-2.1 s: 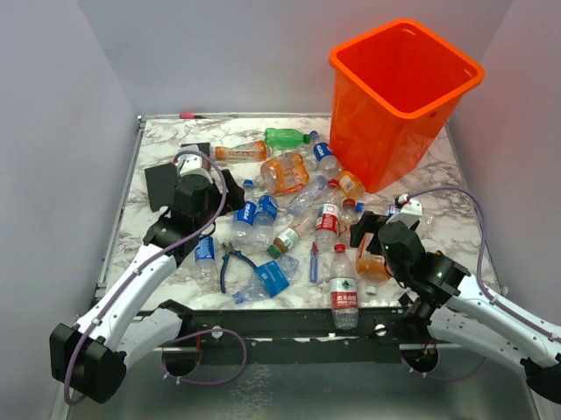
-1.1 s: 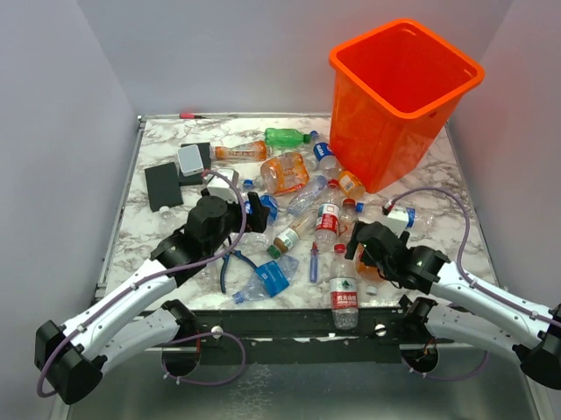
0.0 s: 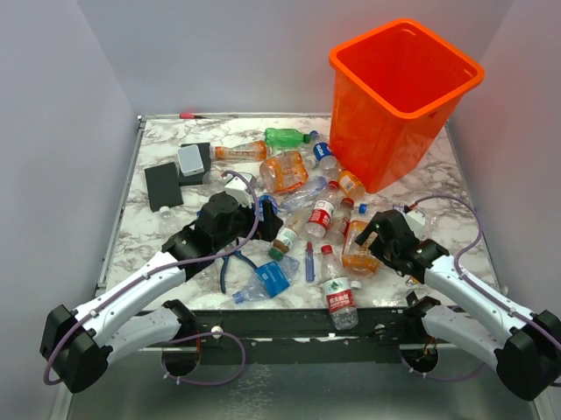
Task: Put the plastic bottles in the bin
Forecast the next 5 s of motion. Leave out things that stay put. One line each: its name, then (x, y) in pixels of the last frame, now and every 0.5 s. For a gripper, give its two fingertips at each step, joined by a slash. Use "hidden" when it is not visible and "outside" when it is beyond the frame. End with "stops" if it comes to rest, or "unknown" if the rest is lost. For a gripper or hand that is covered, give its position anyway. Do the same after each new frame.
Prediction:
large orange-label bottle: (361, 250) (364, 251) (367, 254) (368, 252) (368, 251) (367, 248) (366, 245) (367, 230) (369, 195) (411, 93) (433, 30)
robot's left gripper: (256, 214)/(282, 221) (292, 225)/(317, 235) (338, 244)/(360, 255) (341, 248)/(357, 255) (341, 244)/(352, 248) (340, 245)/(351, 248) (339, 245)/(350, 249) (328, 227)/(355, 237) (256, 199)/(288, 207) (214, 201)/(249, 205) (207, 202)/(242, 205)
robot's right gripper: (360, 238)/(384, 254) (365, 238)/(389, 257) (367, 243)/(389, 263) (367, 242)/(387, 263) (368, 246)/(388, 267) (361, 246)/(379, 267) (361, 247)/(372, 258) (365, 232)/(377, 238) (368, 205)/(380, 201) (402, 85)/(423, 91) (432, 32)/(453, 42)

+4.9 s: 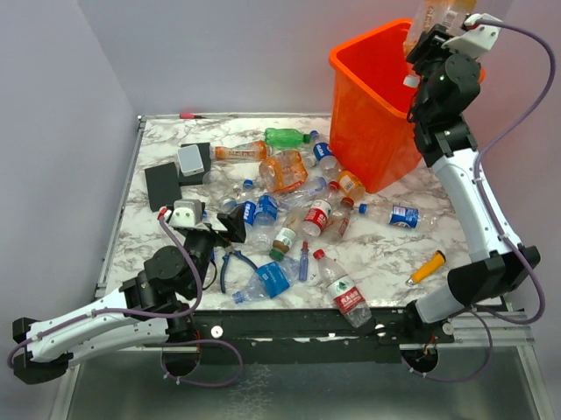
large orange-label bottle: (436, 26) (412, 52) (405, 128) hidden hidden hidden hidden hidden hidden hidden hidden
red-label water bottle: (345, 291) (345, 289) (347, 289) (346, 289) (345, 290) (345, 290) (345, 290) (345, 290) (345, 290) (346, 278) (324, 229)
robot's left gripper: (207, 202)/(242, 205) (209, 203)/(244, 206) (213, 204)/(249, 208) (223, 205)/(258, 211) (254, 216)/(286, 228) (303, 258)/(330, 262) (316, 281)/(340, 278) (328, 288)/(346, 285) (332, 286)/(345, 285) (338, 271)/(345, 273) (311, 222)/(319, 231)
robot's right gripper: (428, 33)/(449, 42) (406, 56)/(425, 64) (394, 59)/(425, 71) (344, 111)/(370, 105) (338, 227)/(361, 229) (347, 241)/(368, 253) (342, 255)/(359, 271) (338, 260)/(350, 278) (338, 256)/(347, 276) (345, 245)/(360, 259) (348, 202)/(366, 193)

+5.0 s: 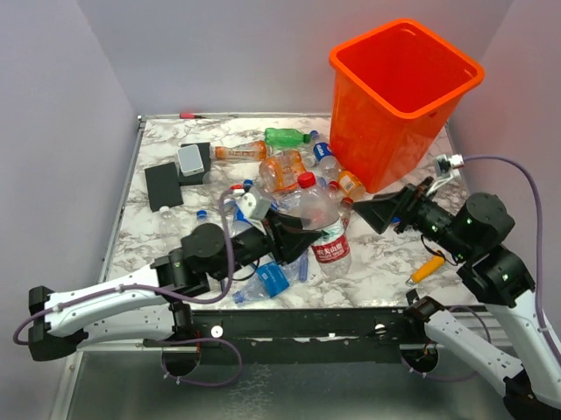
red-label water bottle: (324, 228) (317, 249) (316, 246) (312, 243) (309, 240) (310, 234) (313, 227) (312, 226) (356, 168) (400, 111) (432, 67)
robot's left gripper: (314, 224)/(321, 233) (309, 244)/(314, 255) (308, 240)/(314, 251) (303, 231)/(309, 240) (303, 232)/(309, 240) (285, 213)/(311, 241) (313, 225)/(332, 256) (316, 229)/(325, 241) (316, 229)/(324, 241) (267, 190)/(300, 212) (212, 198)/(249, 206)
robot's right gripper: (352, 202)/(371, 196) (334, 189)/(342, 169) (320, 205)/(328, 188) (309, 204)/(317, 198) (304, 197)/(312, 192) (310, 193)/(314, 190) (316, 190)/(318, 186) (320, 194)/(326, 184) (320, 192)/(323, 189) (364, 137)/(370, 134) (463, 17)/(475, 21)

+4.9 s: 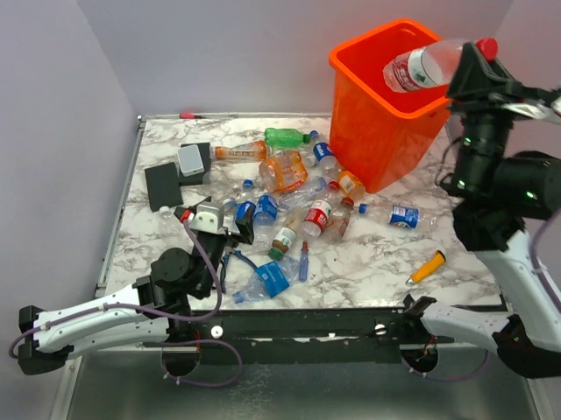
red-label water bottle: (436, 65) (415, 76) (403, 86) hidden hidden hidden hidden hidden hidden hidden hidden
red-label water bottle: (319, 211) (319, 211) (319, 211) (319, 211) (319, 211) (319, 211) (319, 211) (313, 196) (306, 177) (277, 175) (280, 196)
robot's left gripper: (214, 196)/(252, 204) (207, 197)/(245, 204) (218, 198)/(255, 208) (228, 200)/(264, 212) (262, 206)/(294, 224) (302, 203)/(328, 222) (302, 216)/(324, 232) (302, 221)/(319, 233) (306, 213)/(318, 220) (269, 198)/(282, 209) (271, 213)/(282, 226)
robot's right gripper: (470, 42)/(481, 45) (414, 44)/(425, 46) (387, 79)/(414, 85) (376, 89)/(401, 85) (342, 217)/(358, 221) (351, 226)/(366, 236) (358, 229)/(373, 238) (360, 231)/(377, 239) (361, 227)/(378, 236) (353, 202)/(365, 199) (295, 172)/(308, 158)

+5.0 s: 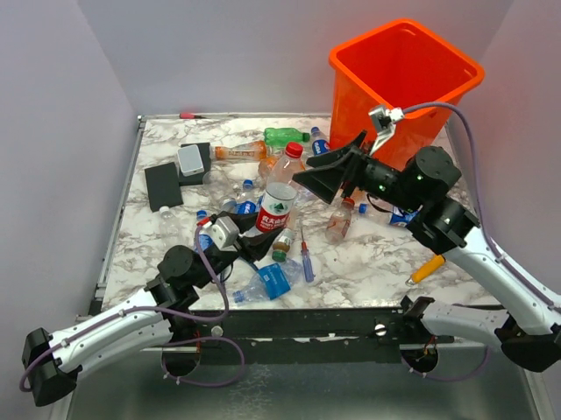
red-label water bottle: (280, 196) (281, 200) (282, 201) (296, 187) (363, 115) (416, 58) (409, 65) (396, 77) hidden hidden hidden
robot's left gripper: (271, 213)/(282, 226) (274, 217)/(284, 231) (274, 217)/(284, 231) (267, 210)/(289, 236) (255, 203)/(282, 227) (246, 199)/(276, 218) (245, 199)/(275, 217) (247, 200)/(278, 218) (252, 200)/(282, 217) (283, 209)/(311, 227) (324, 216)/(349, 232)
robot's right gripper: (296, 172)/(308, 158) (288, 156)/(302, 149) (286, 156)/(295, 151) (290, 160)/(296, 157) (383, 87)/(395, 84) (438, 9)/(454, 14) (425, 26)/(437, 31) (386, 47)/(416, 56) (396, 47)/(427, 51) (354, 190)/(376, 196) (368, 217)/(390, 230)

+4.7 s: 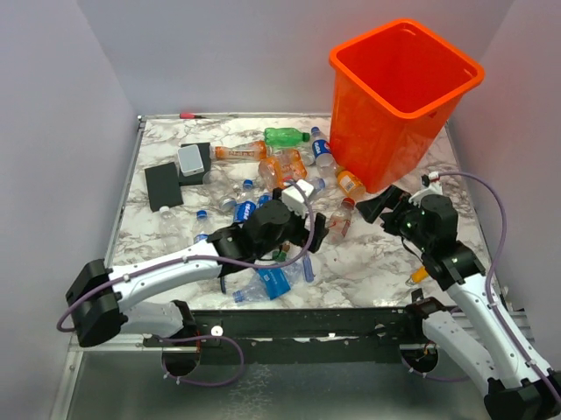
small red-capped clear bottle: (339, 221) hidden hidden hidden hidden (279, 211) (273, 214) (275, 215) (277, 216) (318, 178) (419, 78)
robot's left gripper: (302, 212)/(328, 229) (328, 219)/(352, 236) (322, 226)/(344, 241) (327, 226)/(341, 235) (310, 209)/(327, 219) (270, 220)/(284, 236) (267, 217)/(281, 235) (269, 218)/(283, 235) (270, 218)/(284, 235) (260, 208)/(285, 234) (242, 200)/(272, 221)
robot's right gripper: (359, 203)/(381, 214) (374, 219)/(397, 232) (376, 222)/(398, 236) (376, 223)/(399, 236) (367, 208)/(387, 209) (335, 182)/(342, 172) (285, 185)/(298, 171) (274, 191)/(286, 181) (274, 191)/(281, 186) (291, 177)/(300, 172) (426, 43)/(447, 46)

